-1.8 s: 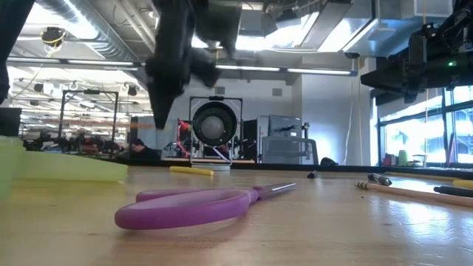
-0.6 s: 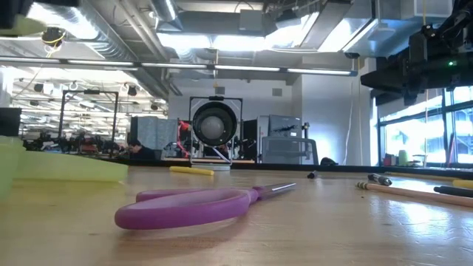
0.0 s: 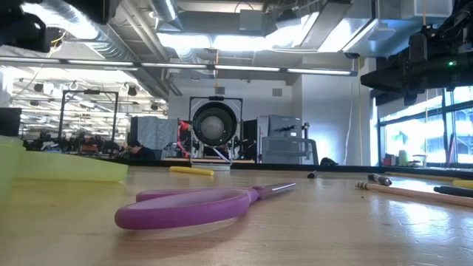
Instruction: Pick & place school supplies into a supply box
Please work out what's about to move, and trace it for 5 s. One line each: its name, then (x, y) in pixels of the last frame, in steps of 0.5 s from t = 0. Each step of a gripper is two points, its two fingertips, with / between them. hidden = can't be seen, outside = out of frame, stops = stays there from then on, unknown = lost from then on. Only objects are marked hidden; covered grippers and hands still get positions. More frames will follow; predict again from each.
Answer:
yellow marker: (191, 171) (191, 171) (191, 171) (191, 171) (191, 171) (191, 171) (191, 171) (188, 170) (182, 170) (168, 162) (148, 116)
robot's left gripper: outside outside outside (98, 78)/(96, 72) (174, 84)/(175, 81) (181, 91)/(183, 87) (190, 141)/(186, 143) (181, 170)/(177, 173) (168, 173)/(167, 173) (154, 171)/(154, 171) (142, 112)/(142, 111)

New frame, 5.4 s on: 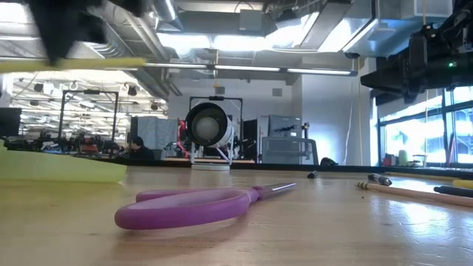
robot's left gripper: (45, 66)/(43, 64) outside outside outside outside outside outside (217, 8)/(212, 0) (216, 9)/(211, 2) (211, 23)/(206, 18) (211, 23)/(206, 18)
robot's right gripper: (359, 81)/(360, 83) (359, 79)/(360, 82) (359, 78)/(359, 81) (359, 77)/(359, 80) (362, 52)/(361, 56) (346, 66)/(347, 69) (357, 100)/(359, 101) (359, 103)/(362, 104) (396, 114)/(401, 116) (437, 128)/(441, 129) (437, 129)/(442, 129)

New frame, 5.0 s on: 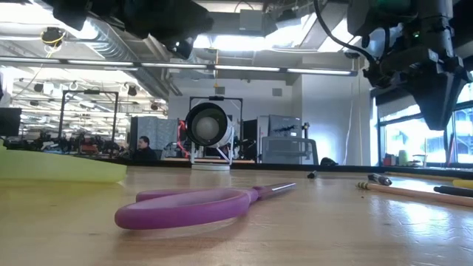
yellow marker: (466, 184) (466, 184) (466, 184) (464, 183) (462, 184) (442, 162) (324, 87) hidden (245, 11) (238, 13) (171, 17)
robot's left gripper: (211, 23)/(206, 18) (211, 24)/(206, 18) (210, 26)/(205, 20) (210, 26)/(205, 20) (212, 28)/(207, 23) (213, 25)/(209, 19) (227, 30)/(224, 24) (251, 19)/(249, 4) (257, 0)/outside outside (179, 47)/(178, 45)
robot's right gripper: (437, 129)/(442, 129) (426, 130)/(437, 130) (469, 160)/outside outside outside (411, 155)/(413, 156) outside outside outside outside (290, 68)/(286, 79)

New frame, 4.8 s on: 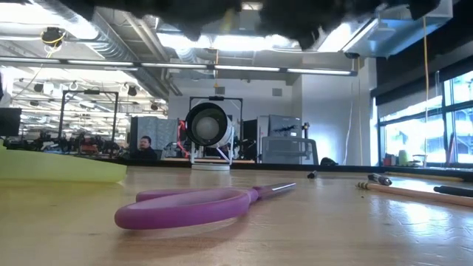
yellow marker: (229, 15) (83, 21) hidden hidden hidden hidden hidden hidden hidden hidden hidden
black pen: (456, 191) (456, 191) (456, 191) (456, 191) (456, 191) (456, 191) (461, 192) (440, 171) (381, 118) (279, 16) hidden
robot's left gripper: (238, 9)/(237, 7) (50, 44)/(47, 41) outside outside outside outside outside outside (146, 57)/(139, 50) (231, 24)/(228, 19) (230, 23)/(227, 19)
robot's right gripper: (261, 22)/(258, 36) (329, 105)/(330, 117) (374, 115)/(385, 134) (421, 143)/(441, 153) (441, 183)/(463, 187) (452, 201)/outside (465, 203)/(472, 203) (462, 195)/(464, 194) (308, 78)/(309, 80) outside outside

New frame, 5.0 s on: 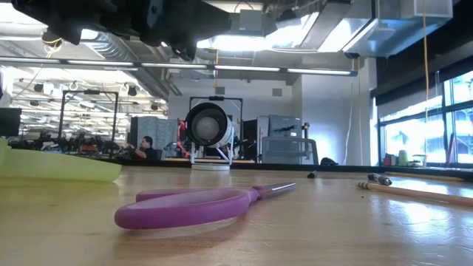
black pen: hidden hidden hidden (236, 6) (232, 13) (202, 37) hidden hidden hidden hidden hidden
robot's left gripper: (230, 23)/(227, 19) (238, 24)/(234, 13) outside outside outside (231, 21)/(231, 20) (108, 61)/(106, 59) outside outside outside outside
robot's right gripper: outside outside outside outside outside (313, 35)/(313, 45) (344, 98)/(350, 99) (314, 98)/(320, 104) (301, 86)/(305, 94) (306, 79)/(307, 88) (326, 69)/(320, 79)

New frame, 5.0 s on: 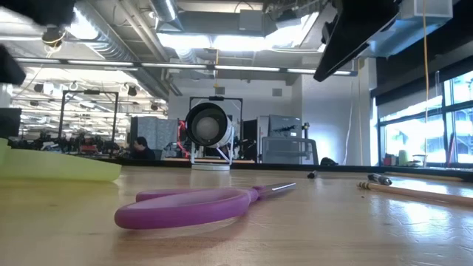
purple scissors: (201, 205) (201, 205) (201, 205) (201, 205) (201, 205) (201, 205) (201, 205) (200, 189) (198, 169) (196, 149) hidden
robot's left gripper: outside outside (200, 68)/(189, 25) (187, 125)/(186, 113) (192, 158)/(194, 152) (185, 157)/(187, 147) (186, 157)/(195, 138) (176, 204)/(184, 208) (163, 207)/(164, 209) (160, 149)/(159, 148) (19, 32)/(8, 22)
robot's right gripper: (326, 69)/(320, 79) (363, 57)/(348, 68) (384, 58)/(365, 70) (385, 60)/(363, 70) (386, 62)/(364, 71) (387, 63)/(365, 72) (387, 64)/(365, 72) (387, 63)/(365, 72) (386, 63)/(365, 72) (390, 67)/(370, 75) (354, 11)/(343, 25)

